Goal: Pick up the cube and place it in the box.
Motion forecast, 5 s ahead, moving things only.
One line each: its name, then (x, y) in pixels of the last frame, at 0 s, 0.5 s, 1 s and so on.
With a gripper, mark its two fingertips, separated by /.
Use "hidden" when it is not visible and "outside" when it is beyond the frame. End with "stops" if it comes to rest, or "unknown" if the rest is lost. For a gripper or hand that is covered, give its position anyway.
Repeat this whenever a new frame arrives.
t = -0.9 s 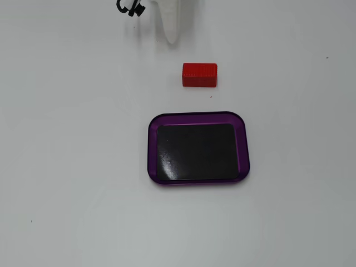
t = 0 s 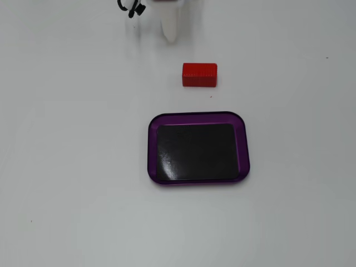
red block: (200, 75) (200, 75) (200, 75) (200, 75) (201, 70) (202, 57) (167, 63) (181, 110) (194, 119) (203, 139) (205, 150)
white robot gripper: (171, 42)/(171, 39) (177, 58)/(177, 48) (182, 75)/(183, 56) (190, 89)/(191, 63) (202, 88)/(202, 64) (208, 70)/(206, 53) (174, 75)/(174, 61) (189, 123)/(188, 106) (203, 133)/(201, 115) (211, 136)/(207, 113) (185, 53)/(185, 32)

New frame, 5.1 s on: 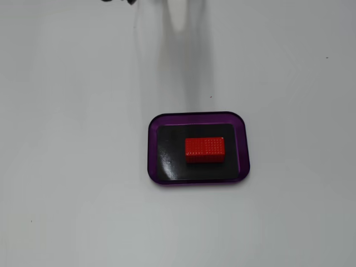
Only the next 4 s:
white robot gripper: (179, 31)/(179, 12) (175, 41)/(175, 28) (173, 50)/(174, 39) (174, 50)/(175, 42) (176, 44)/(176, 41) stops

